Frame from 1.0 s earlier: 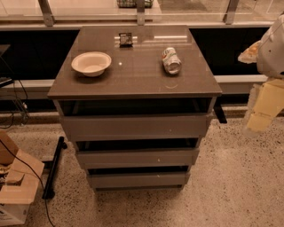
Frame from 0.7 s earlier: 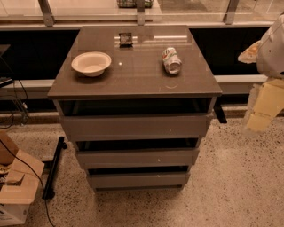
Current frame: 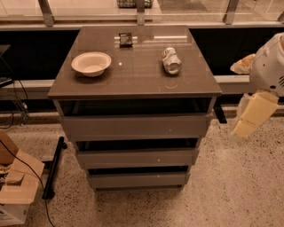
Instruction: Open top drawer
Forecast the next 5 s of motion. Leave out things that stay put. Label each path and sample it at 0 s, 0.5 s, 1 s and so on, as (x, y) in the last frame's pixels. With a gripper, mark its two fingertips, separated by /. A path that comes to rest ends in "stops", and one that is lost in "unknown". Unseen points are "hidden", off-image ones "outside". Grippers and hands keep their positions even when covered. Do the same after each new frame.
gray top drawer: (136, 125) (136, 125) (136, 125) (136, 125) (136, 125) (136, 125) (136, 125) (136, 125) (136, 127) (136, 130) (136, 134)
robot gripper with yellow fingers: (231, 68)/(234, 139) (218, 80)/(218, 143) (211, 87)/(210, 147) (204, 98)/(190, 152) (197, 103)/(179, 150) (190, 104)/(172, 145) (184, 106)/(167, 141) (180, 109)/(167, 140) (178, 113)/(170, 138) (177, 118)/(173, 134) (175, 123)/(171, 140)

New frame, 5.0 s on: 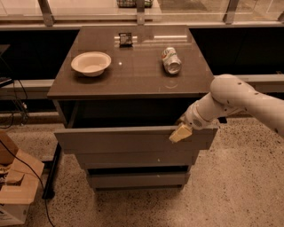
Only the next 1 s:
robot gripper with yellow fingers: (175, 123)/(171, 140) (178, 124)/(171, 149) (193, 125)/(178, 159)

